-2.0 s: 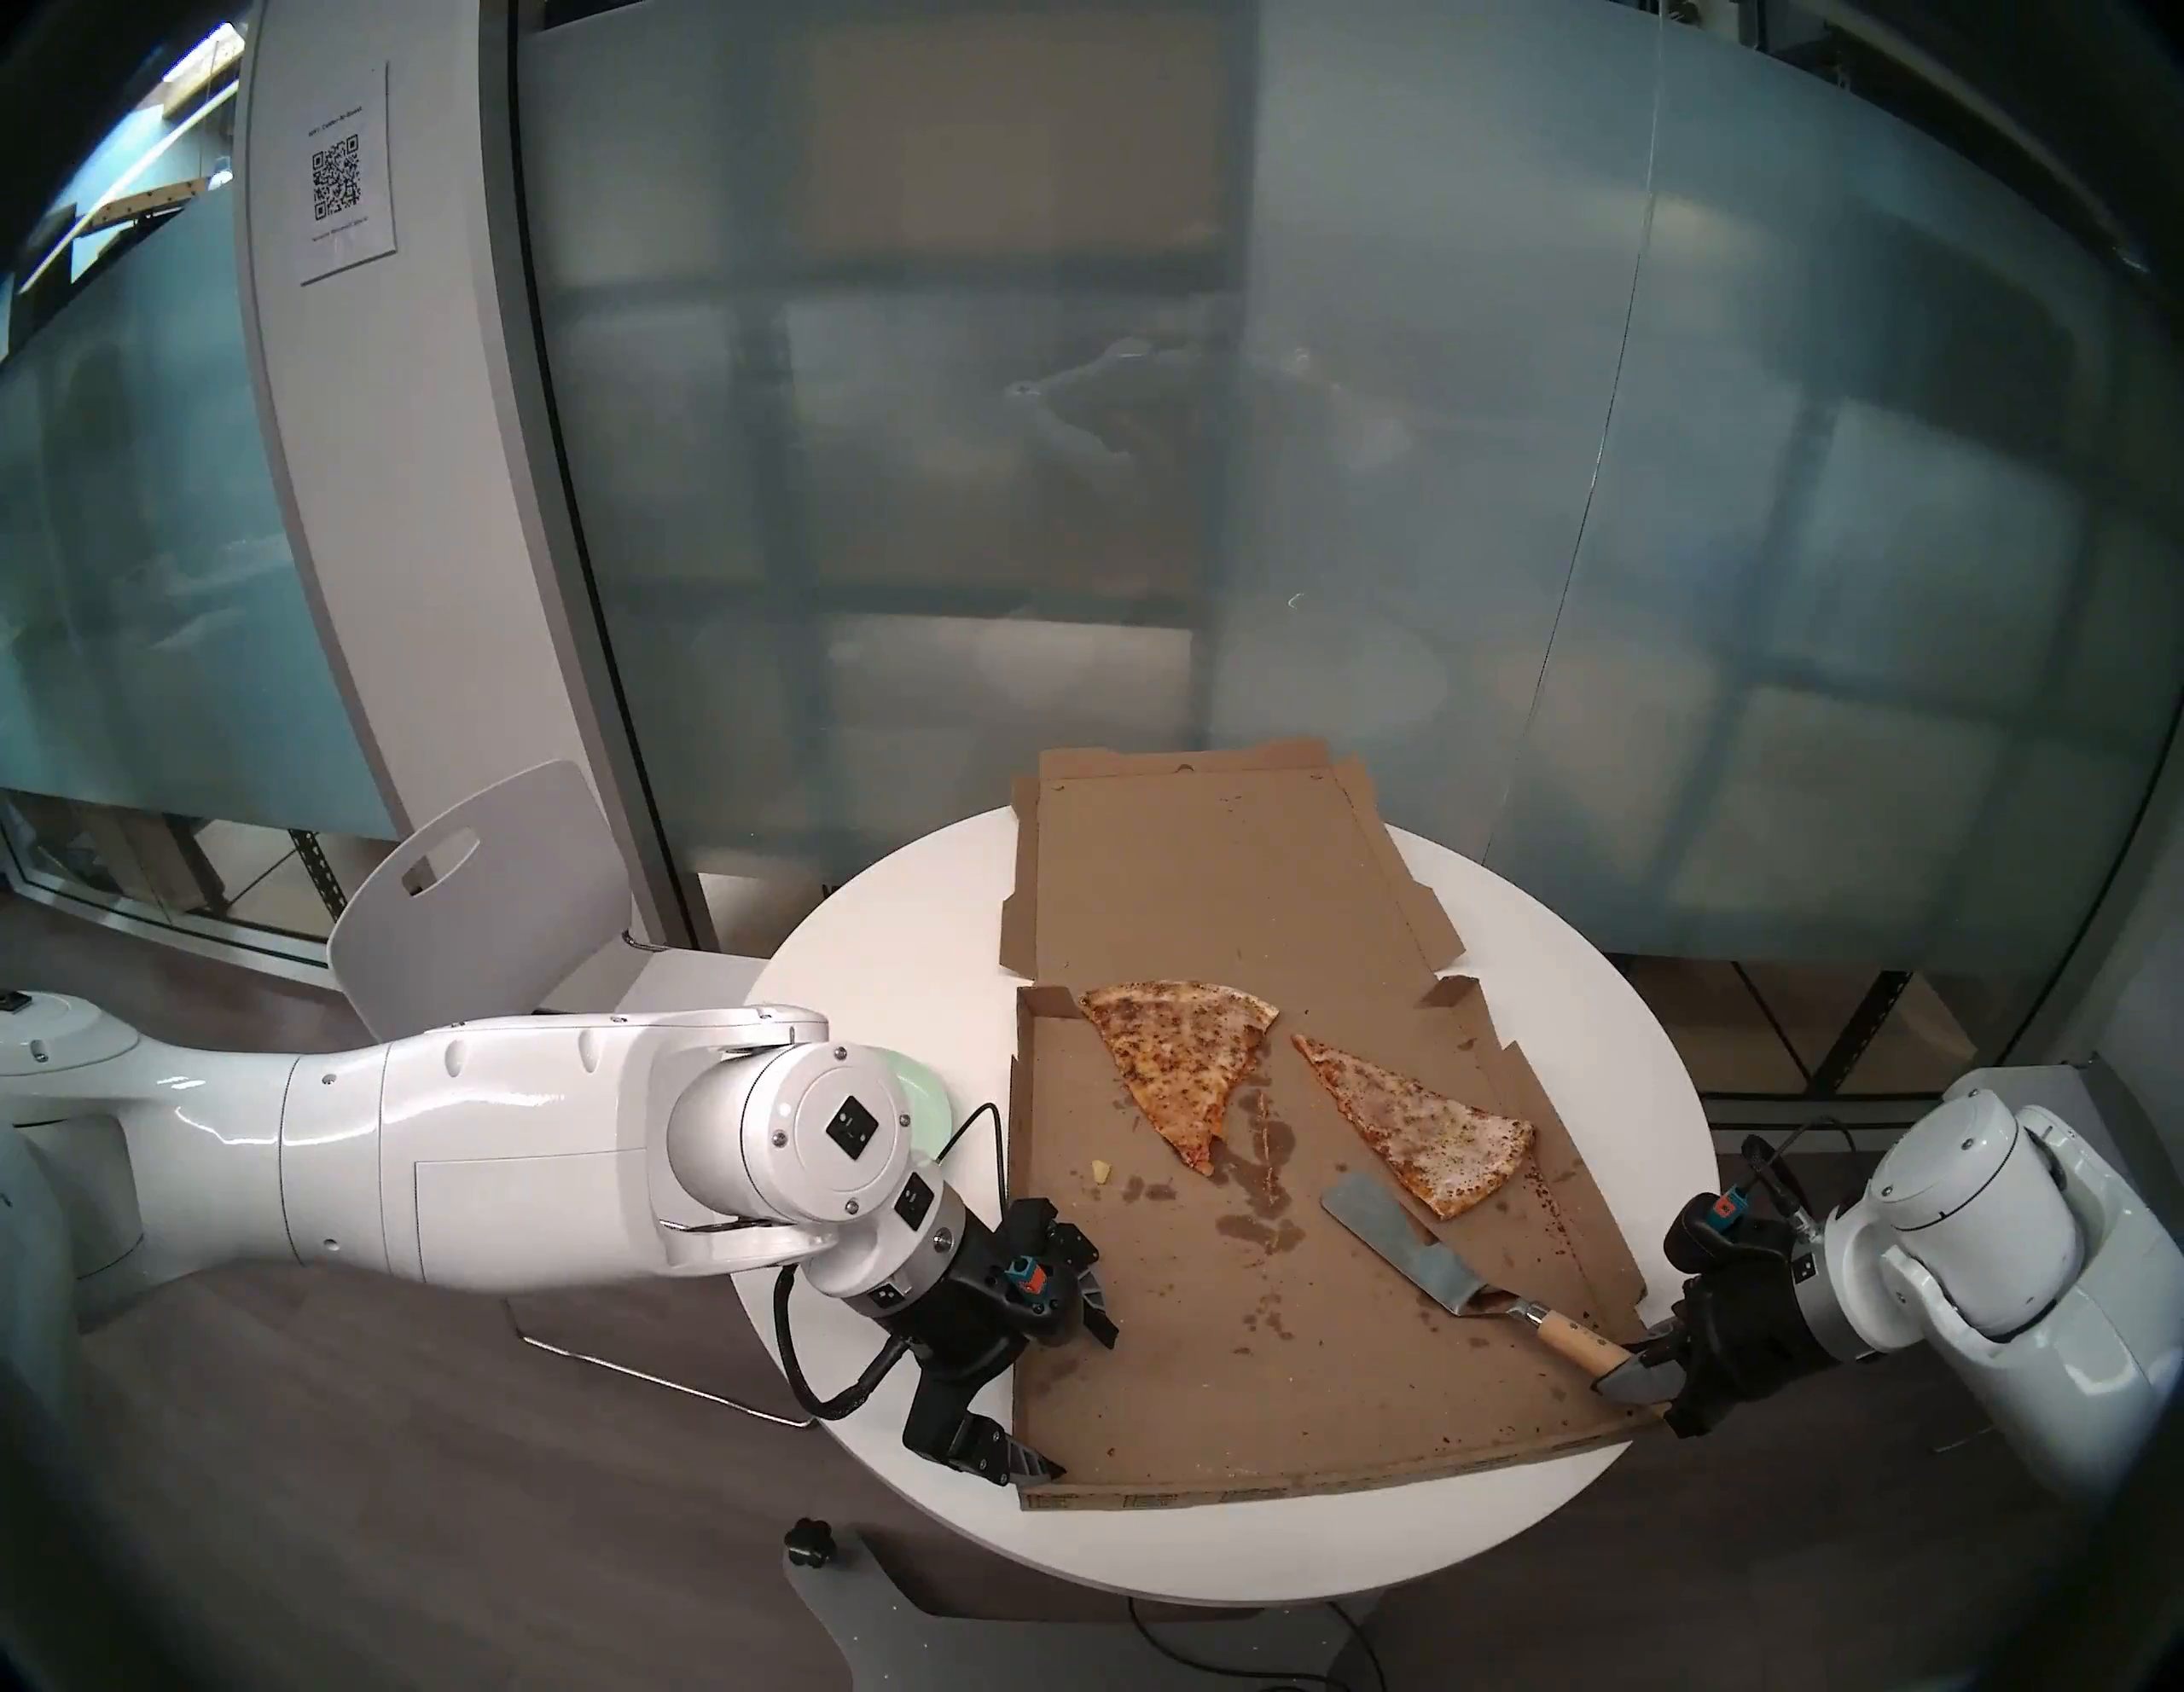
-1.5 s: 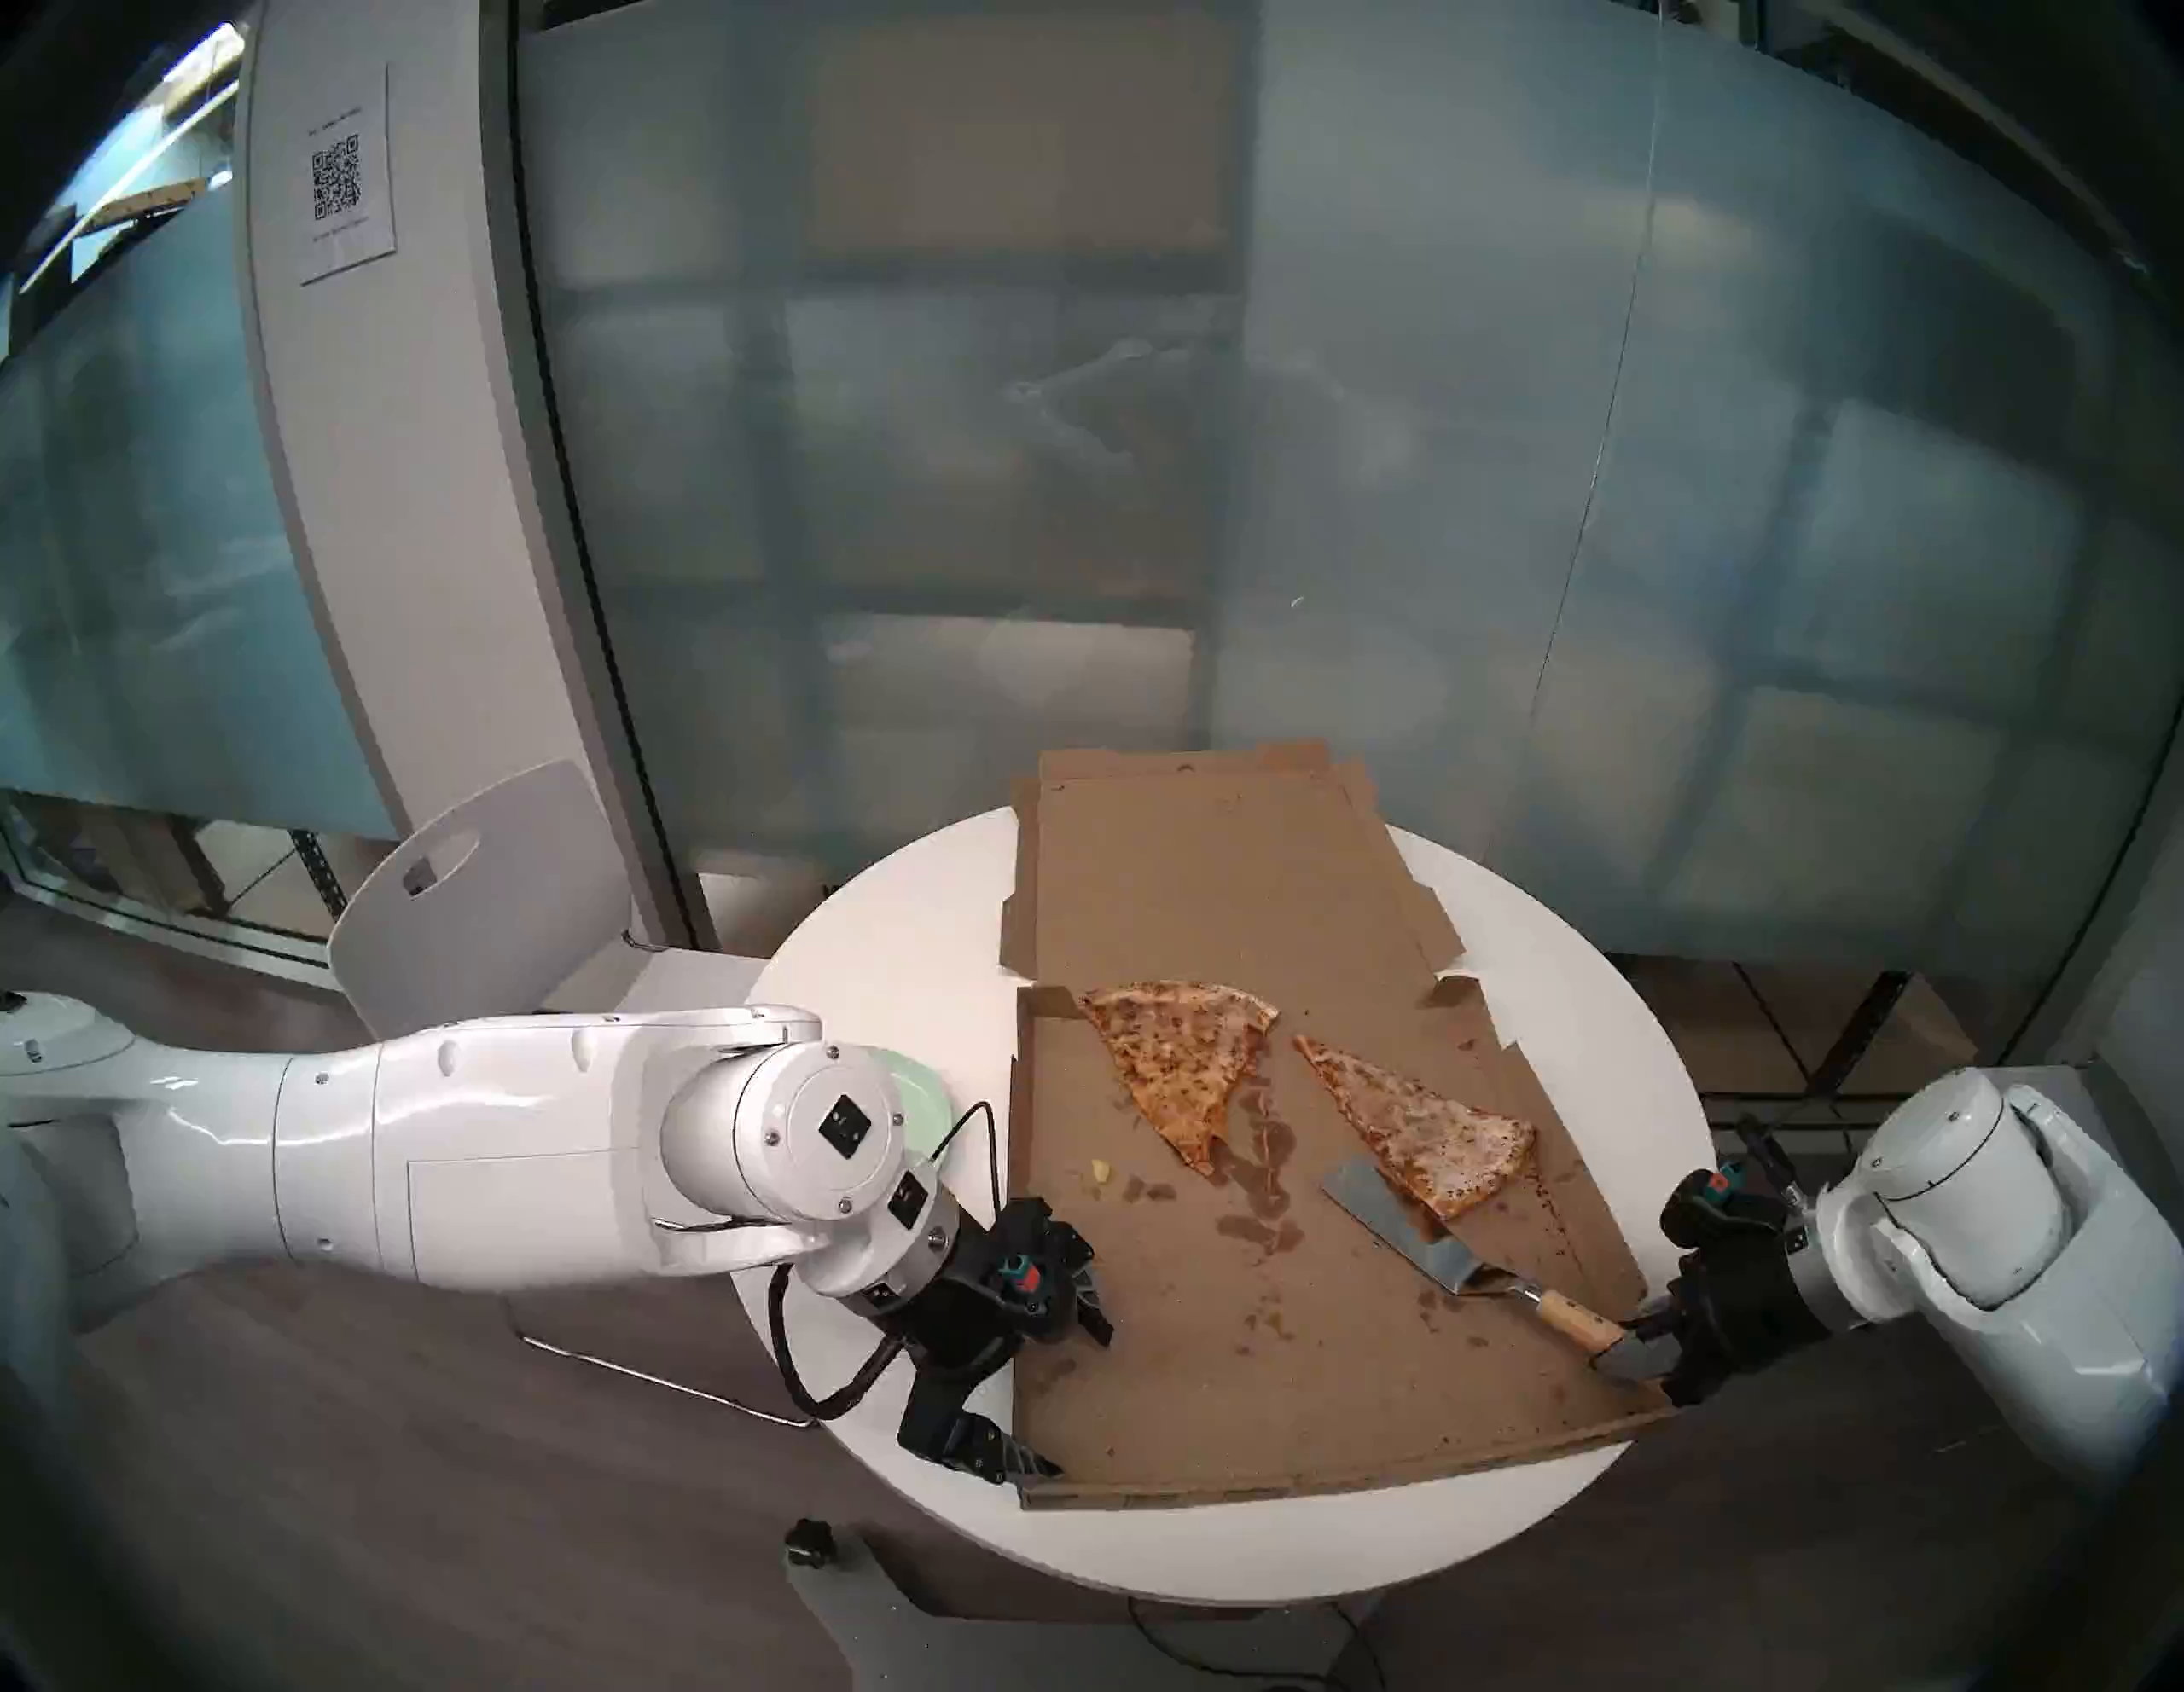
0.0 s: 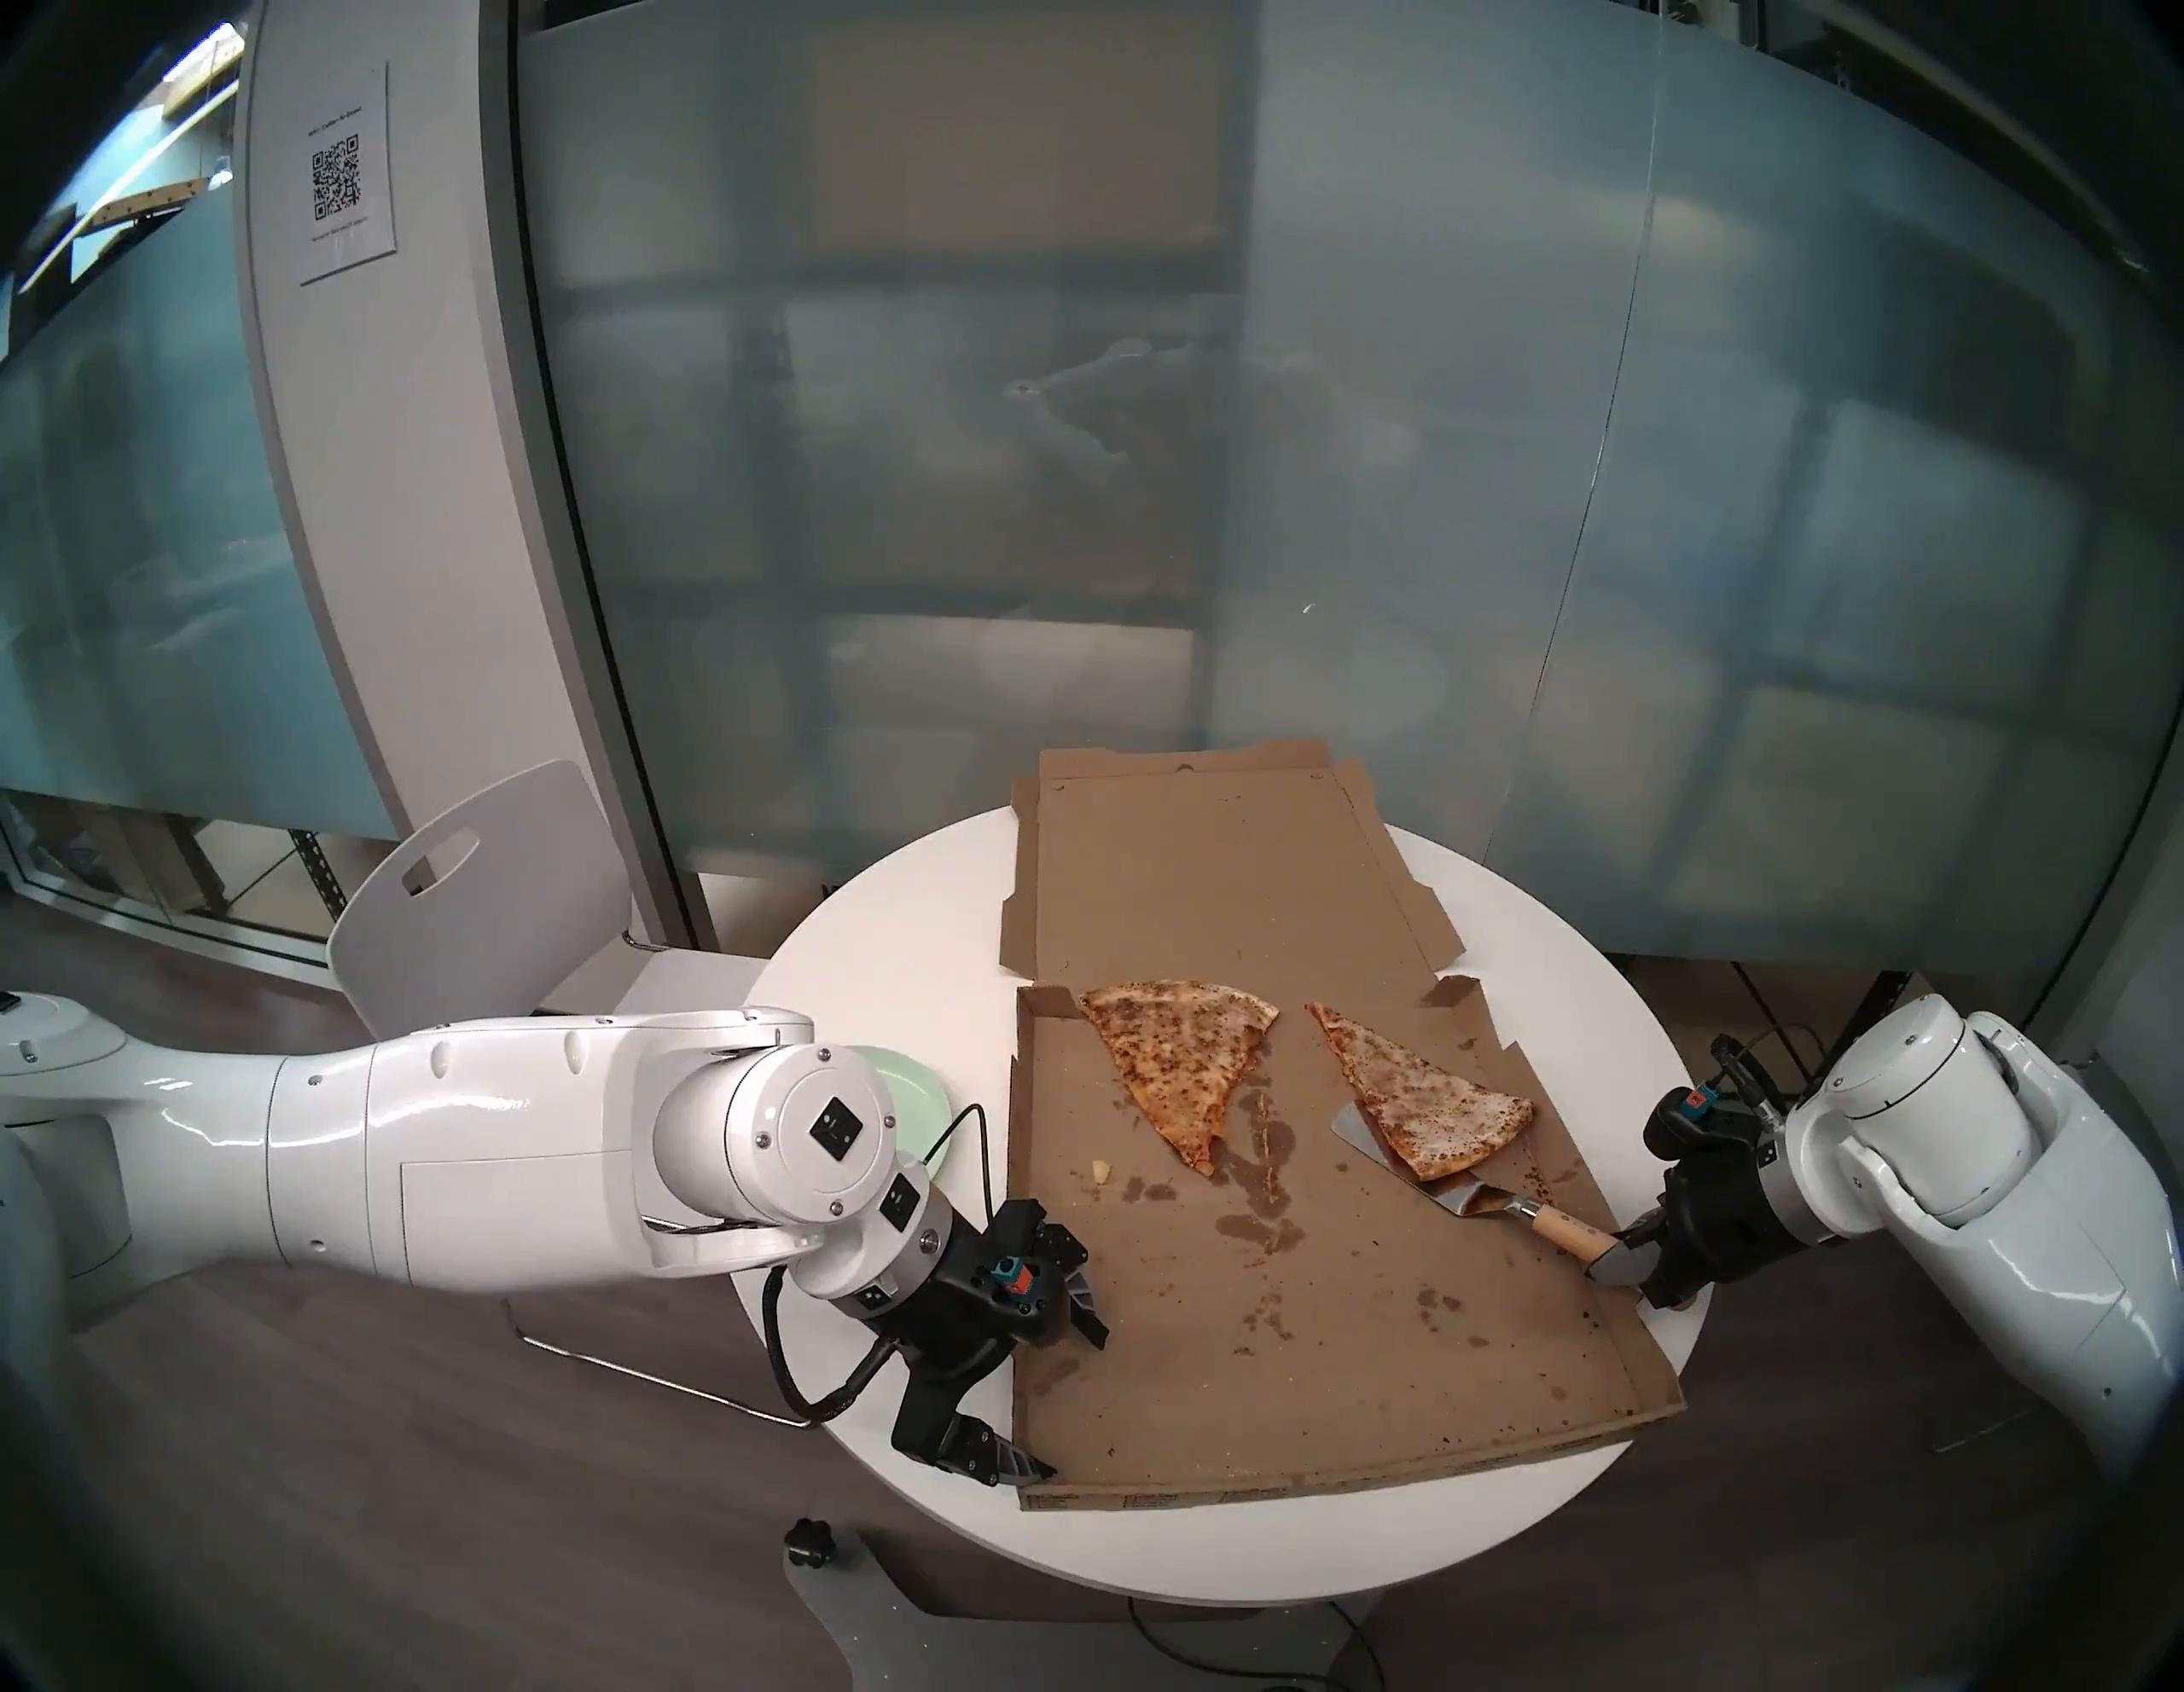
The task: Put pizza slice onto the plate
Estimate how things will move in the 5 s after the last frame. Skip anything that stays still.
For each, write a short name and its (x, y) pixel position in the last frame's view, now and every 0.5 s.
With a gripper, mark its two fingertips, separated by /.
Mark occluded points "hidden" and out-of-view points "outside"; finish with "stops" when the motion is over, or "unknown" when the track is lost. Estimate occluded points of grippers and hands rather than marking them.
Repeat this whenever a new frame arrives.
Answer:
pale cheese pizza slice: (1423, 1098) (1430, 1082) (1437, 1062) stops
metal spatula with wooden handle: (1491, 1201) (1499, 1185) (1500, 1158) (1497, 1142) (1495, 1130) (1497, 1132) (1501, 1144) (1474, 1149) (1461, 1169) (1467, 1203) (1479, 1182)
robot's right gripper: (1600, 1254)/(1591, 1264) (1598, 1248)/(1589, 1257) (1592, 1219)/(1583, 1227) (1586, 1202)/(1575, 1210) (1581, 1192)/(1571, 1200) (1577, 1191)/(1567, 1201) (1585, 1199)/(1575, 1210) (1545, 1219)/(1535, 1226) (1540, 1246)/(1531, 1253) (1541, 1271)/(1532, 1278) (1557, 1247)/(1548, 1253)

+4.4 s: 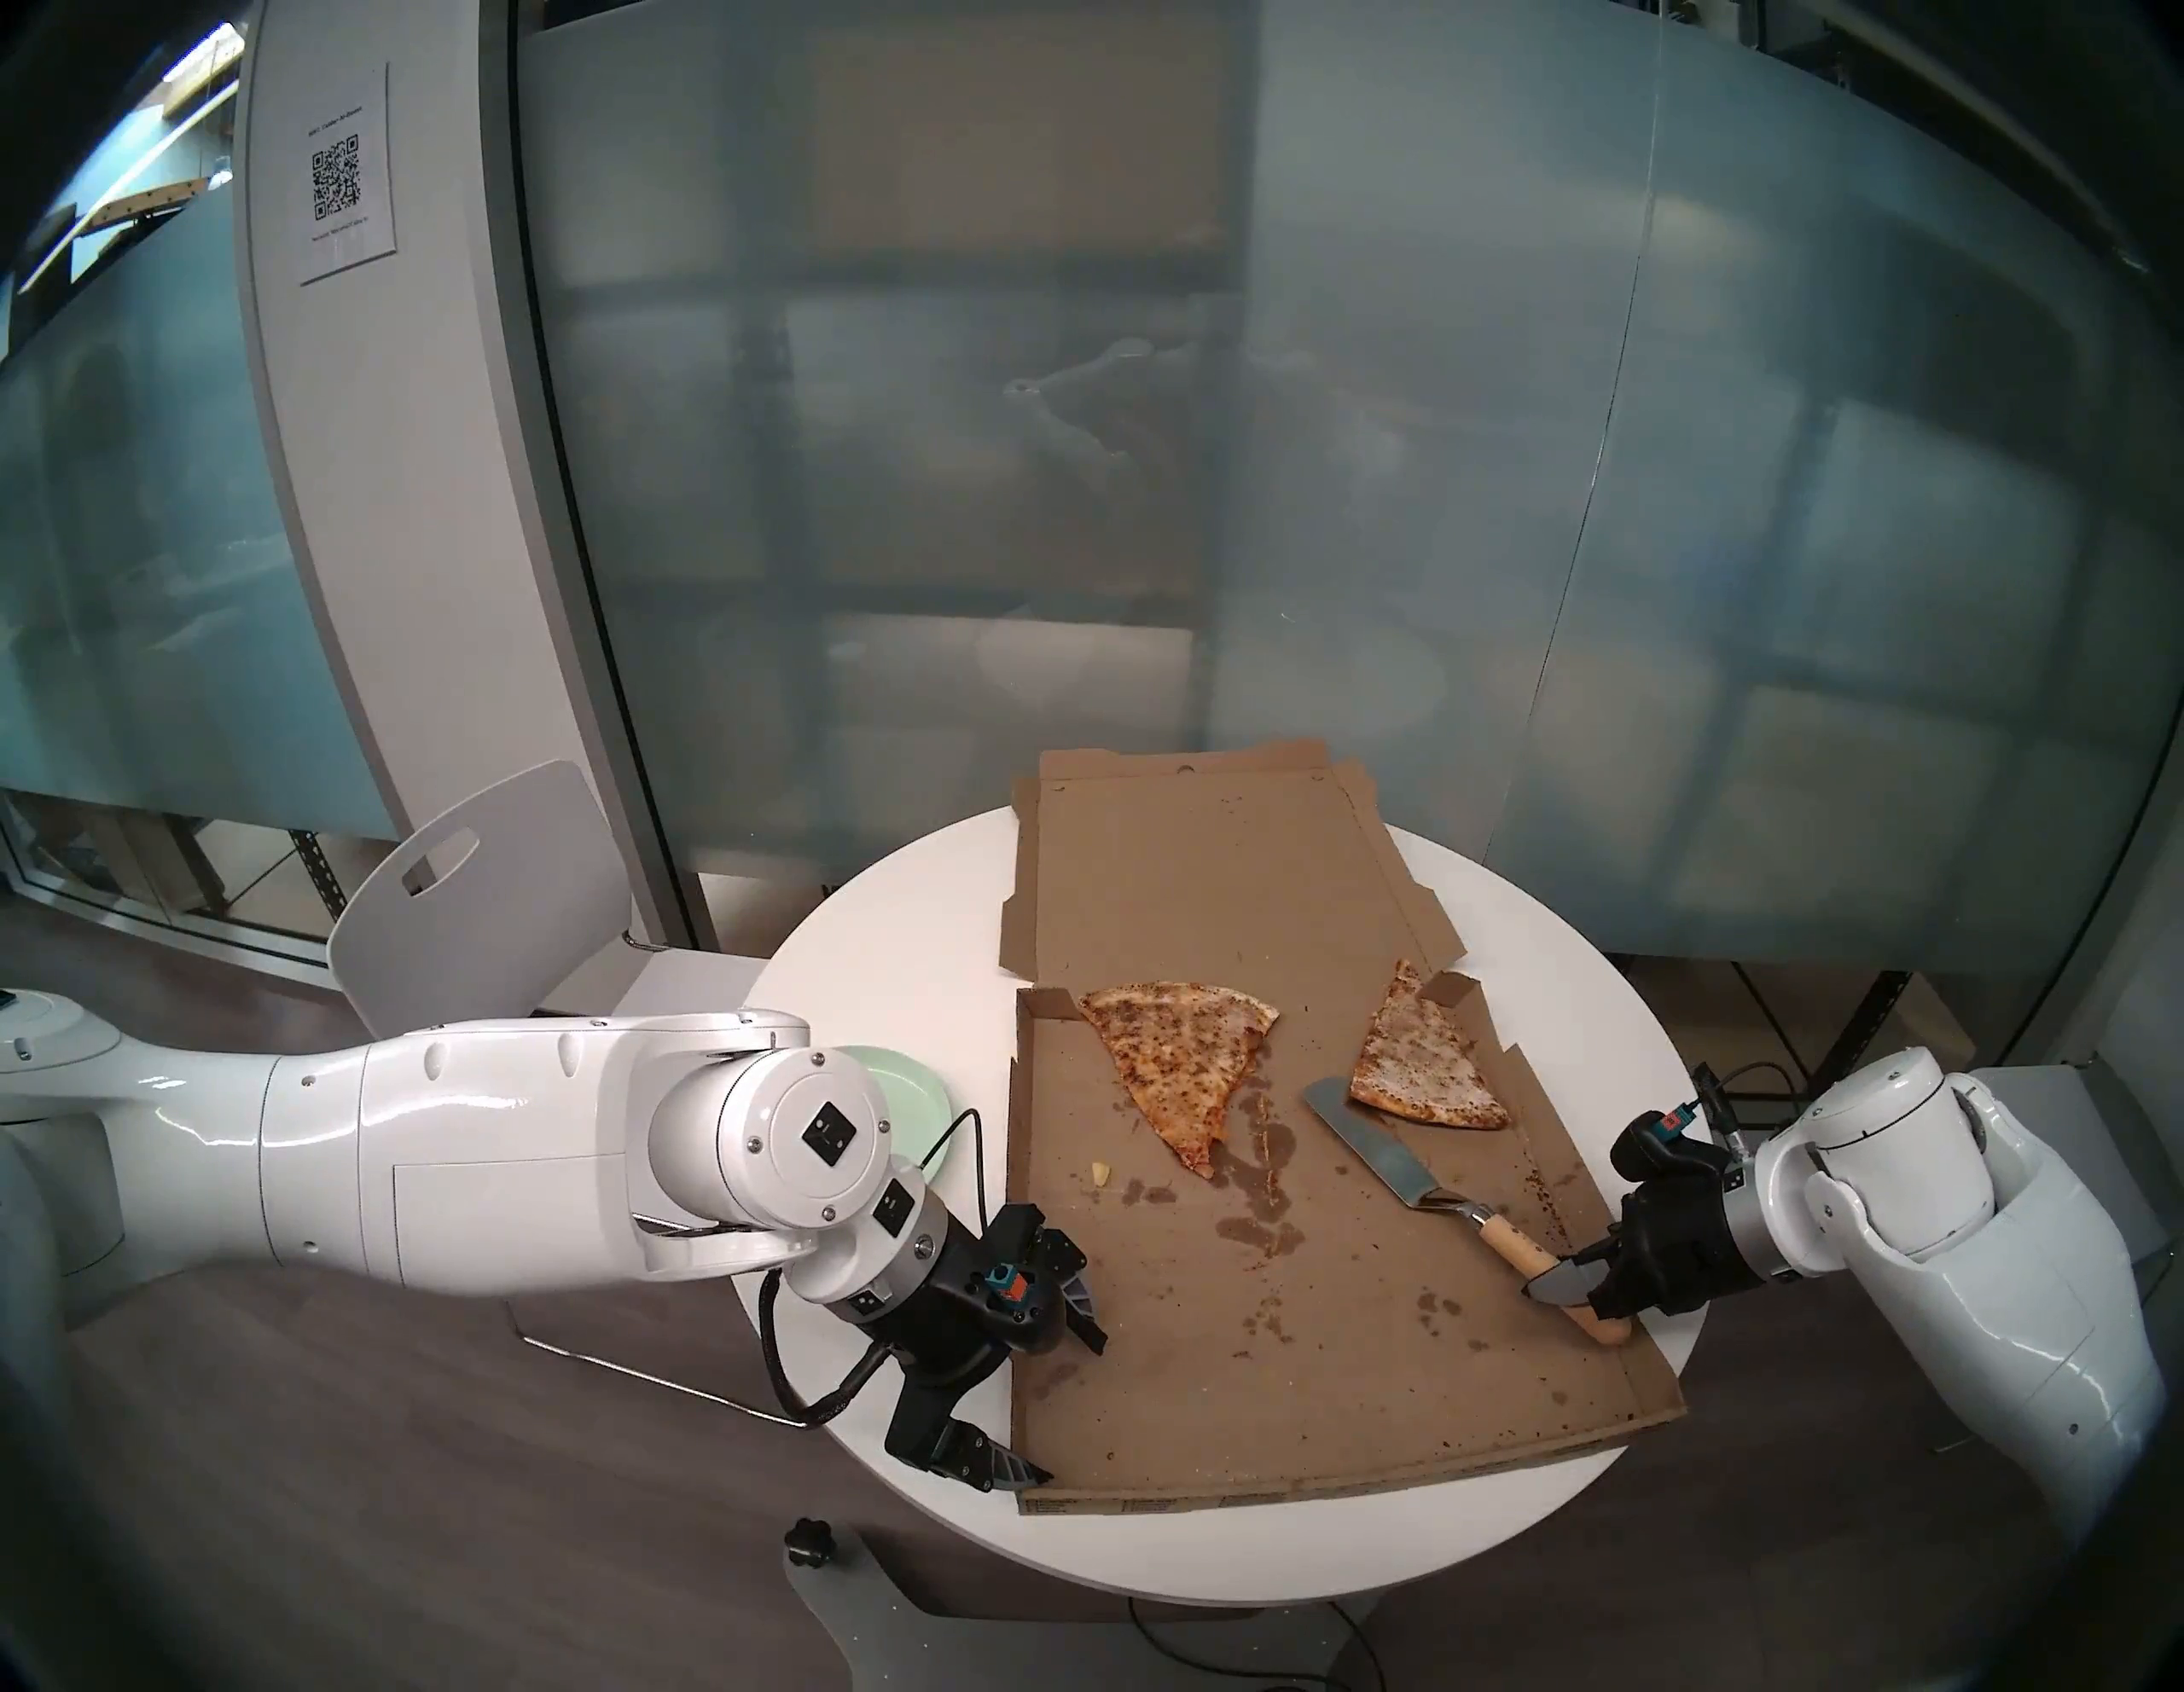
pale cheese pizza slice: (1420, 1057) (1423, 1057) (1427, 1055) (1430, 1054) (1429, 1052) (1426, 1042) (1422, 1037) (1398, 1038) (1374, 1040) (1348, 1042) (1316, 1053)
metal spatula with wooden handle: (1464, 1208) (1478, 1184) (1482, 1173) (1486, 1161) (1489, 1143) (1491, 1116) (1487, 1104) (1465, 1100) (1444, 1095) (1422, 1094) (1398, 1106)
open cardboard pizza box: (1304, 1143) (1304, 1143) (1304, 1143) (1302, 1143) (1300, 1143) (1300, 1143) (1297, 1143) (1281, 1143) (1265, 1143) stops
robot's right gripper: (1538, 1277)/(1529, 1284) (1555, 1245)/(1546, 1251) (1562, 1249)/(1553, 1255) (1563, 1213)/(1554, 1218) (1565, 1201)/(1556, 1205) (1556, 1169)/(1547, 1174) (1563, 1147)/(1553, 1153) (1570, 1146)/(1560, 1153) (1546, 1149)/(1535, 1157) (1499, 1137)/(1490, 1146) (1479, 1152)/(1469, 1161)

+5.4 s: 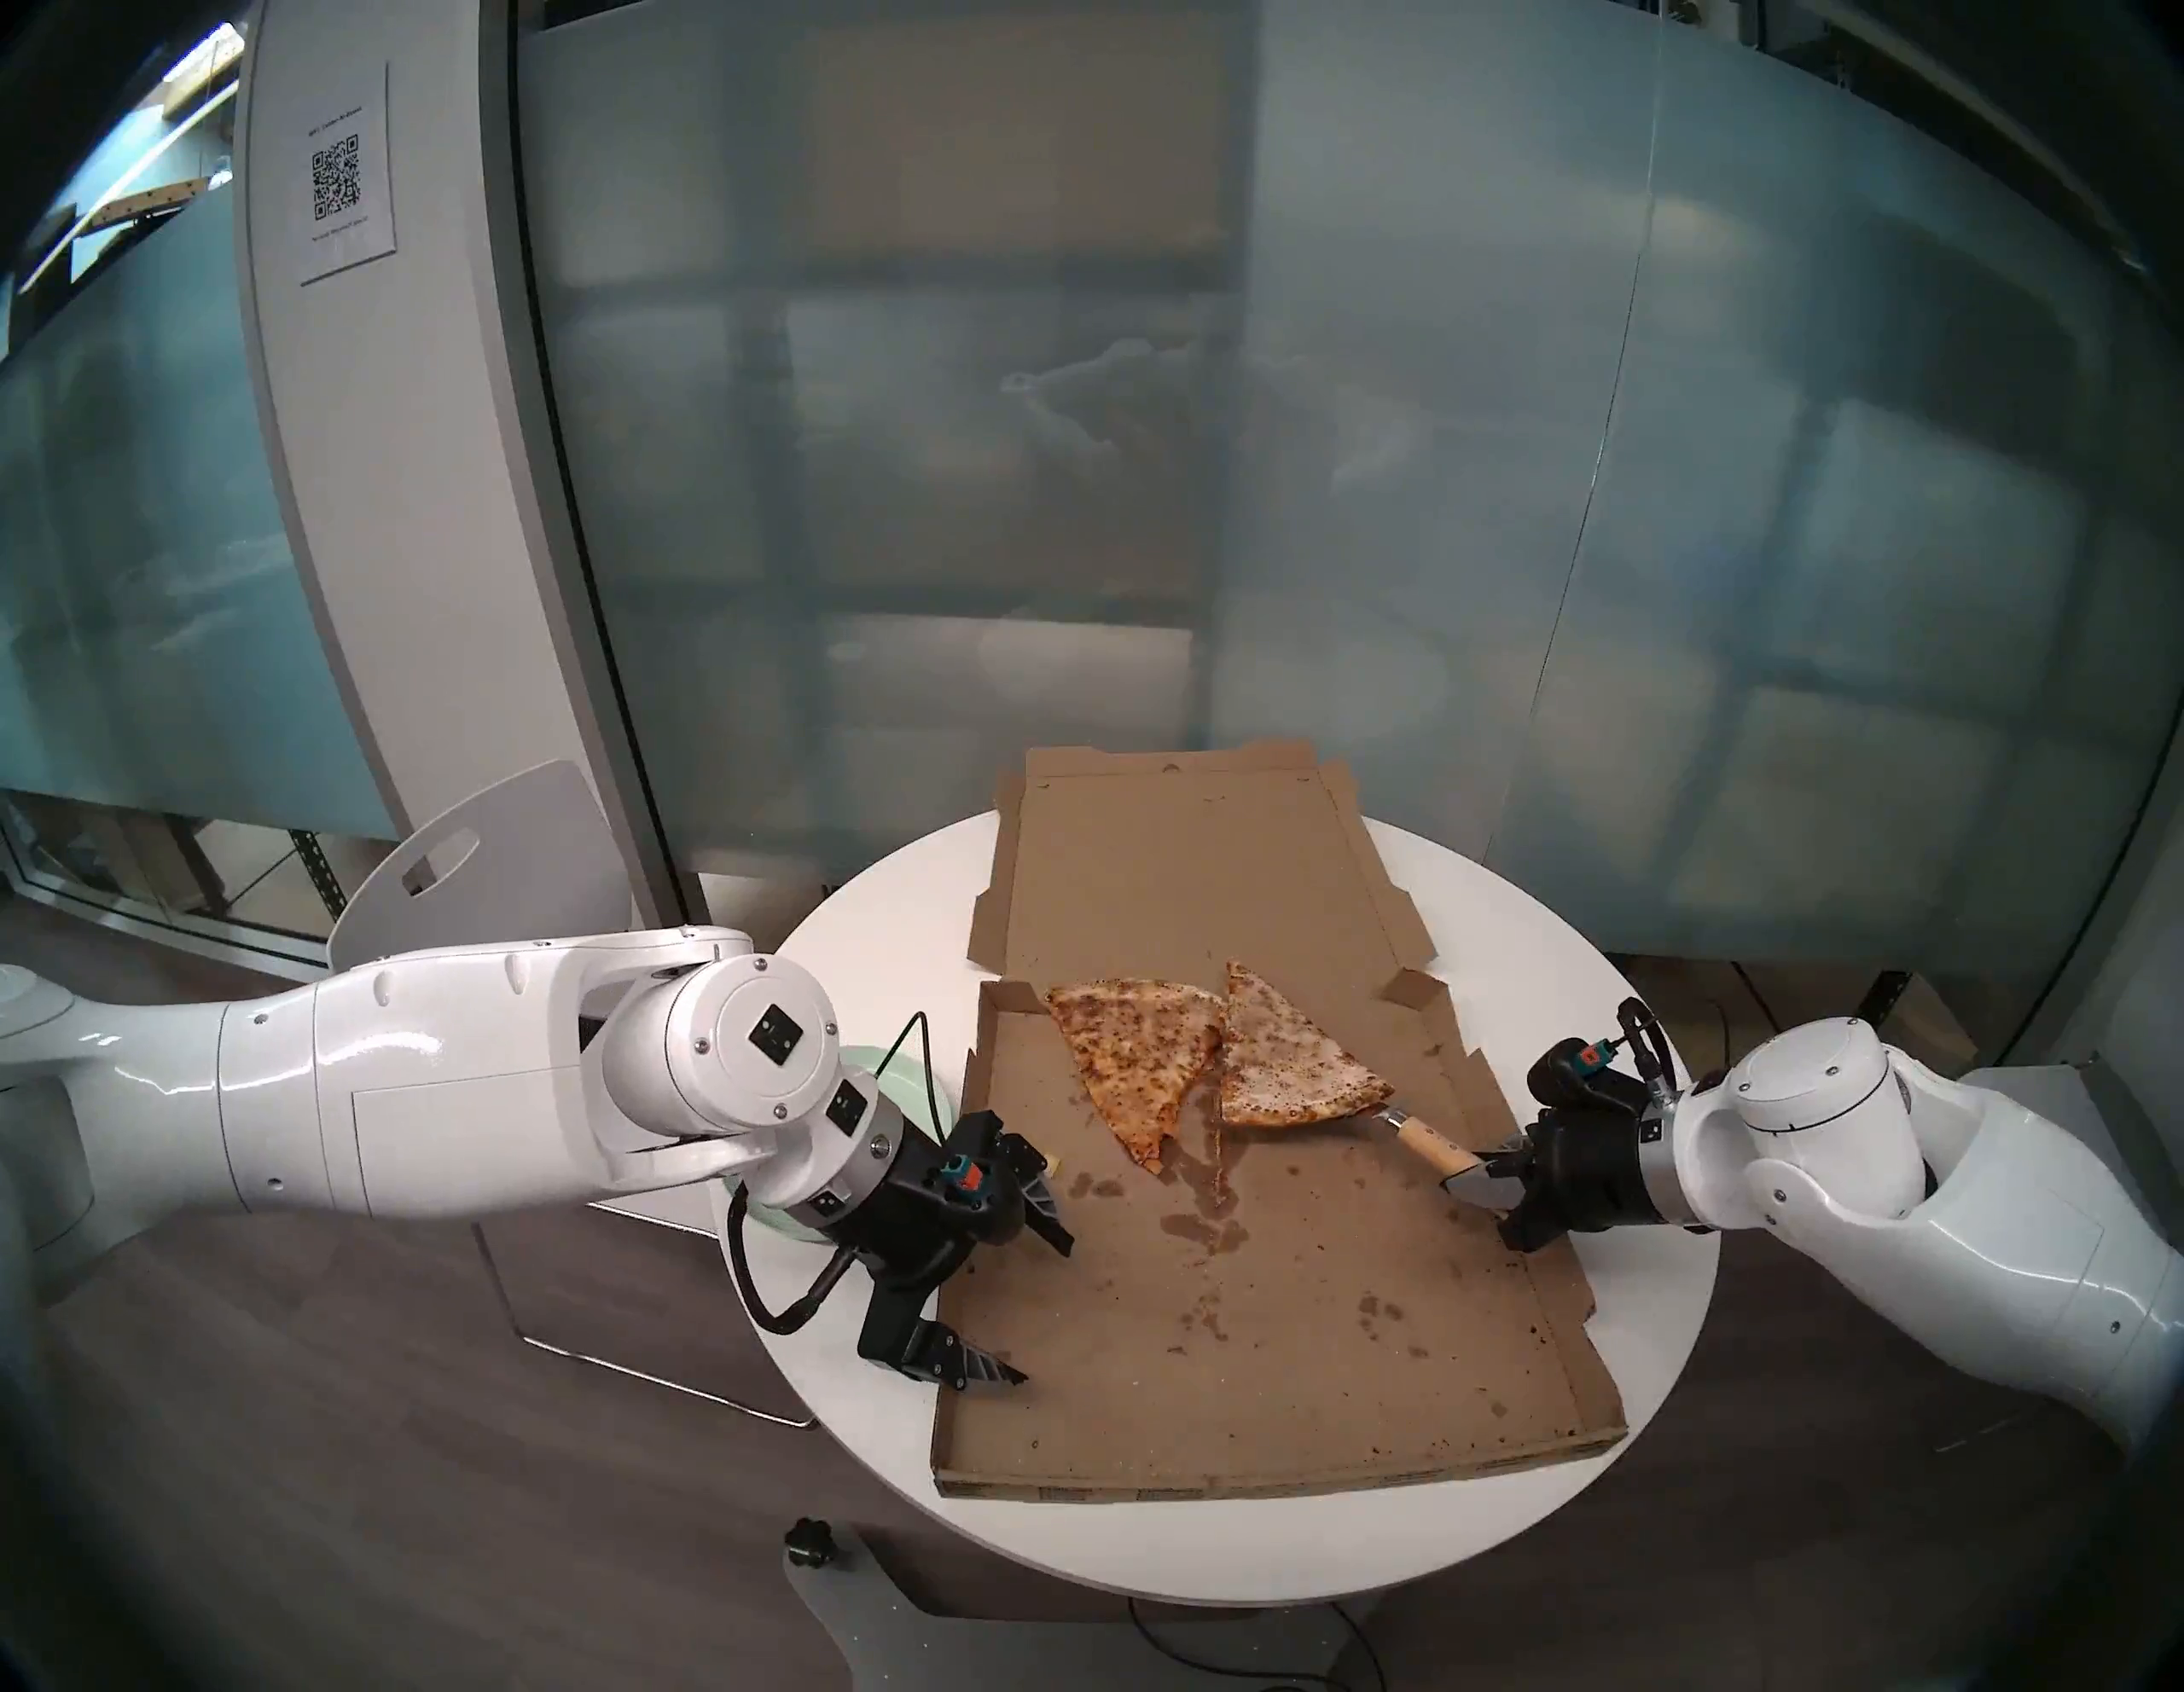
pale cheese pizza slice: (1290, 1061) (1220, 1068) (1151, 1075) (1061, 1080) (971, 1090) (914, 1097) (874, 1100) (844, 1105) stops
metal spatula with wooden handle: (1379, 1116) (1316, 1123) (1254, 1130) (1169, 1135) (1080, 1136) (1021, 1135) (976, 1134) (943, 1134) (933, 1131) (938, 1120) (946, 1118)
robot's left gripper: (1061, 1245)/(1022, 1365) (989, 1160)/(961, 1276) (893, 1114)/(877, 1226) (813, 1097)/(806, 1208) (717, 1084)/(719, 1188) (679, 1094)/(682, 1195) (648, 1100)/(650, 1199) (653, 1124)/(654, 1224) stops
robot's right gripper: (1457, 1167)/(1447, 1176) (1415, 1162)/(1406, 1172) (1346, 1177)/(1337, 1189) (1260, 1172)/(1251, 1185) (1167, 1172)/(1158, 1185) (1105, 1174)/(1096, 1188) (1051, 1170)/(1043, 1184) (1039, 1160)/(1030, 1174) (1028, 1152)/(1020, 1167) stops

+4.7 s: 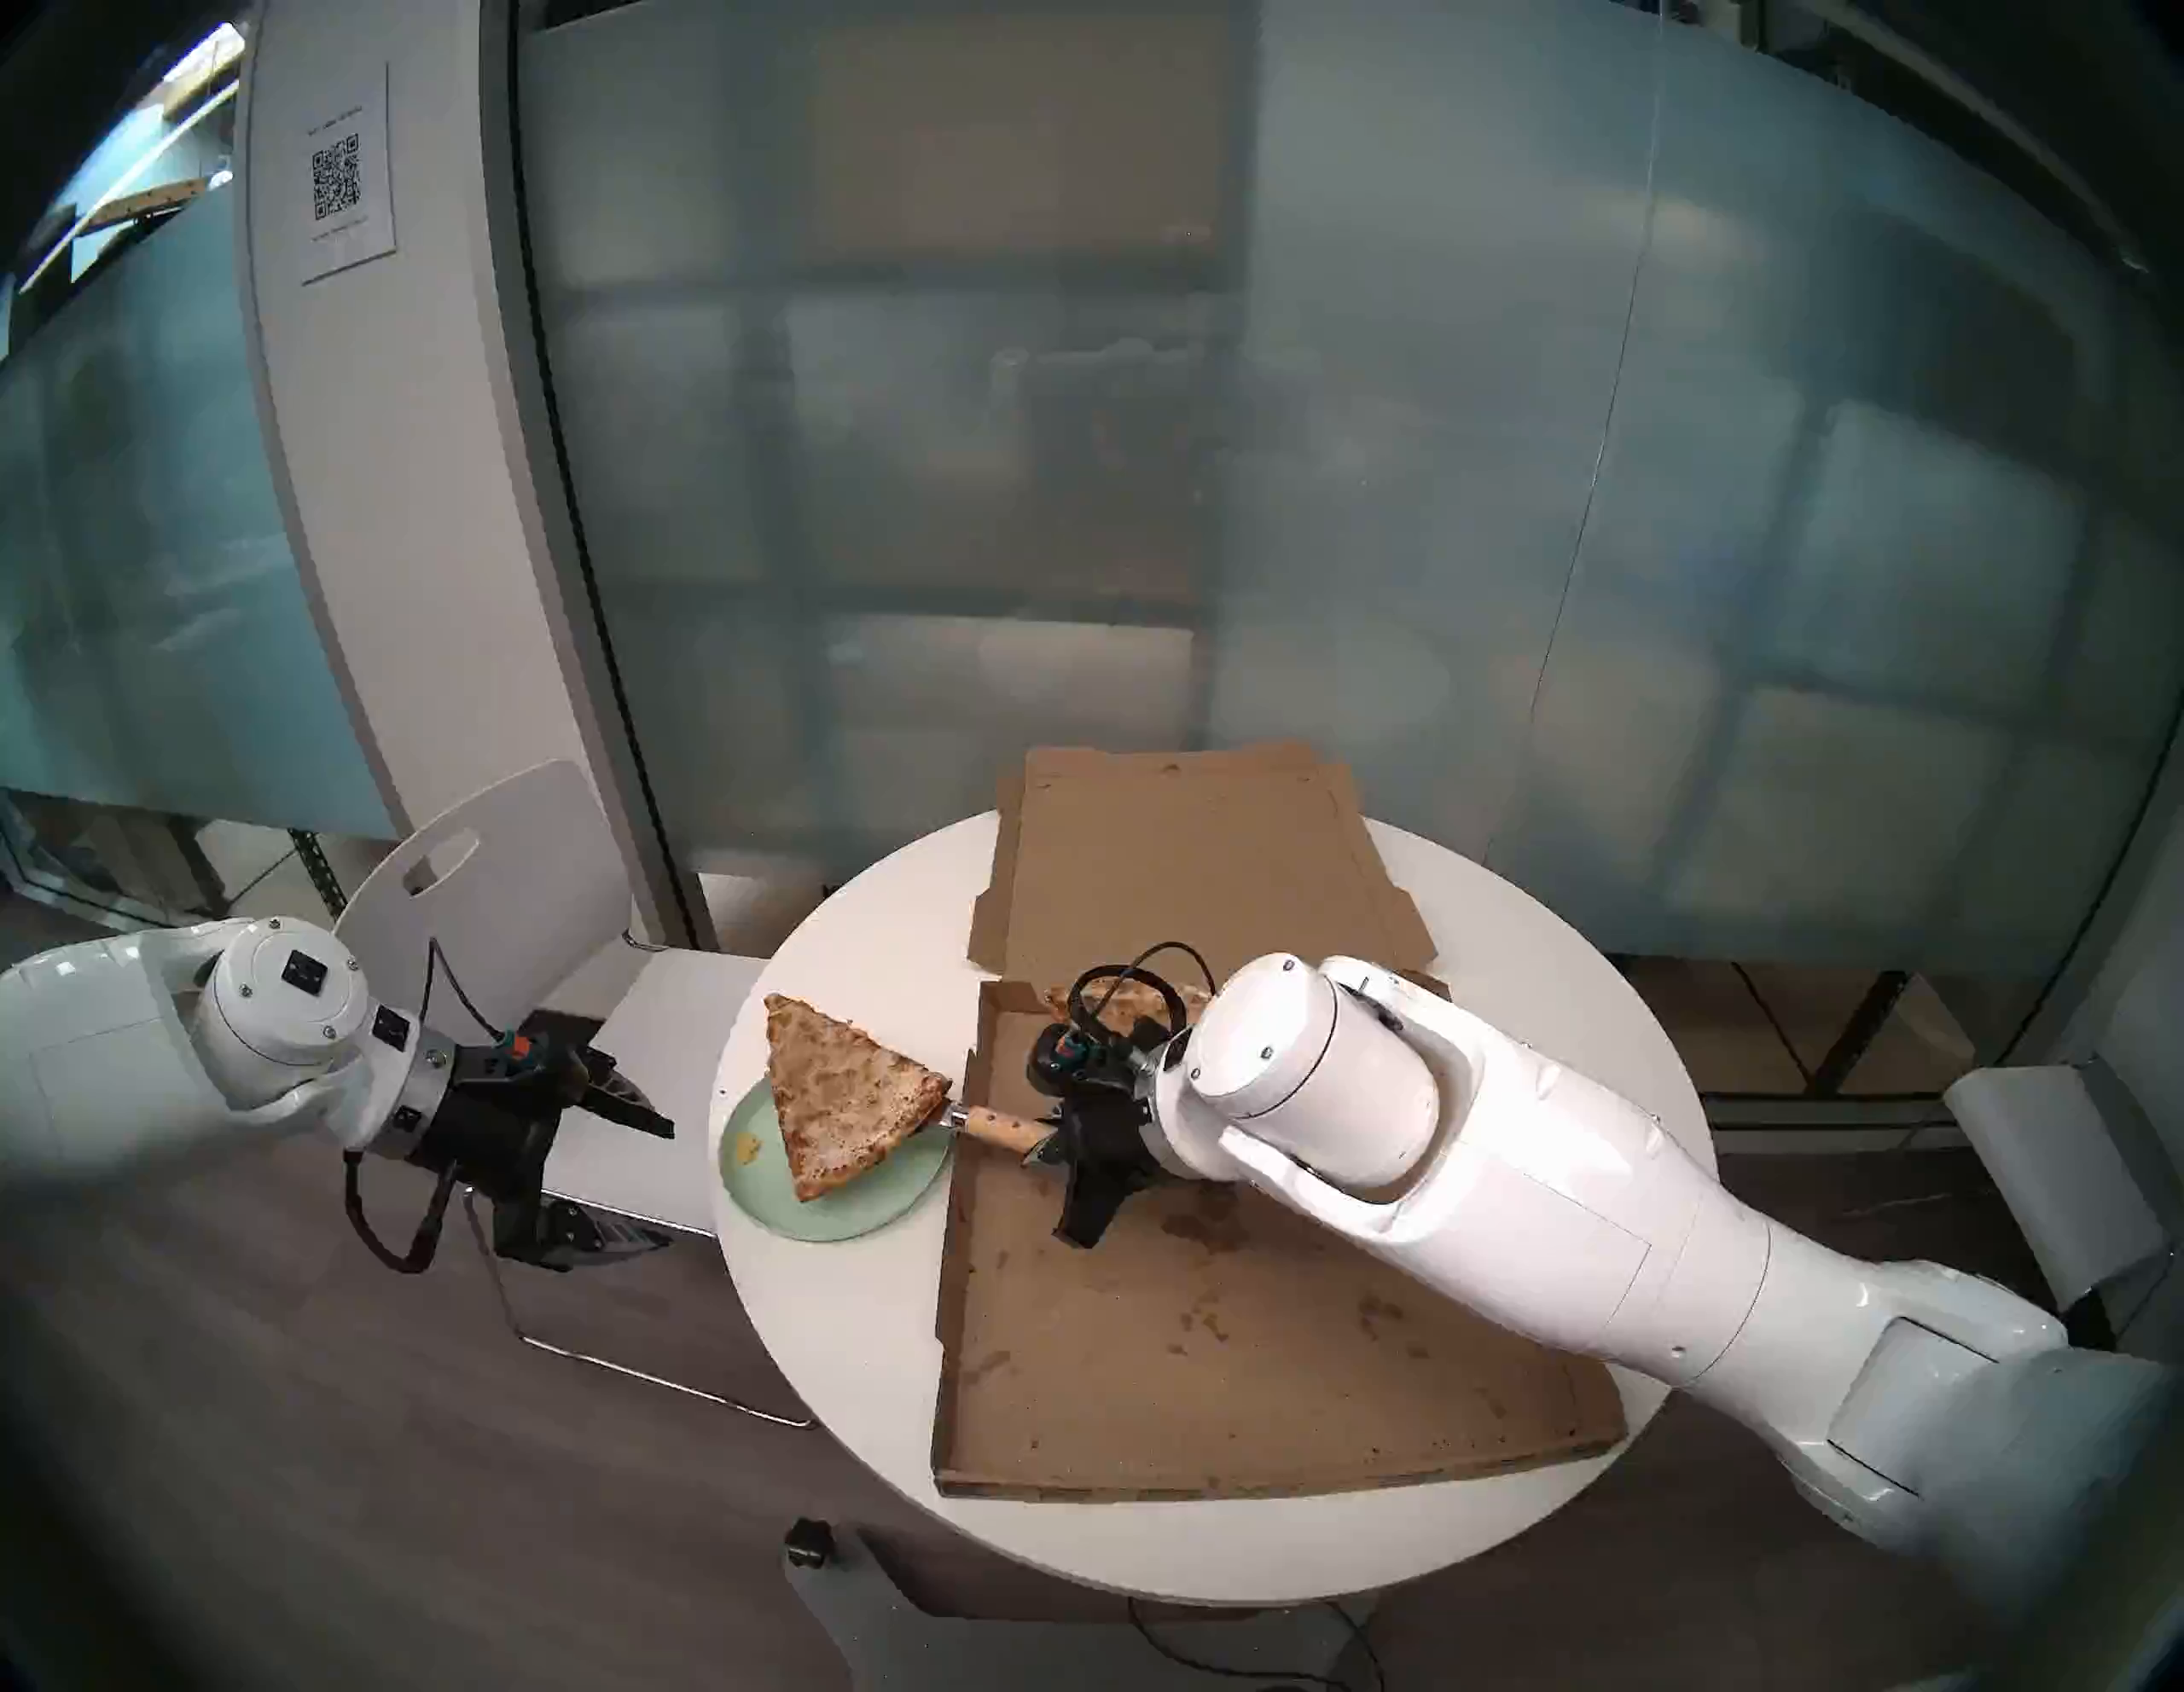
pale cheese pizza slice: (843, 1095) (850, 1112) (848, 1120) (845, 1127) (837, 1133) stops
metal spatula with wooden handle: (942, 1116) (949, 1119) (962, 1111) (975, 1100) (989, 1073) (1002, 1046) (1039, 1037) (1119, 1058) (1215, 1102) (1298, 1158) (1351, 1196)
robot's left gripper: (665, 1132)/(666, 1234) (662, 1134)/(662, 1236) (661, 1129)/(662, 1231) (662, 1130)/(664, 1232) (667, 1132)/(667, 1235) (666, 1115)/(666, 1218) (687, 1066)/(685, 1172) (724, 1040)/(720, 1150) (768, 1021)/(769, 1134) (822, 994)/(830, 1108) (861, 989)/(872, 1103)
robot's right gripper: (1037, 1136)/(1031, 1152) (1044, 1134)/(1038, 1150) (1047, 1122)/(1042, 1138) (1065, 1107)/(1061, 1123) (1074, 1079)/(1071, 1095) (1096, 1042)/(1092, 1058) (1137, 1070)/(1131, 1086) (1240, 1094)/(1233, 1110) (1328, 1148)/(1321, 1163) (1431, 1216)/(1424, 1231) (1510, 1271)/(1503, 1284)

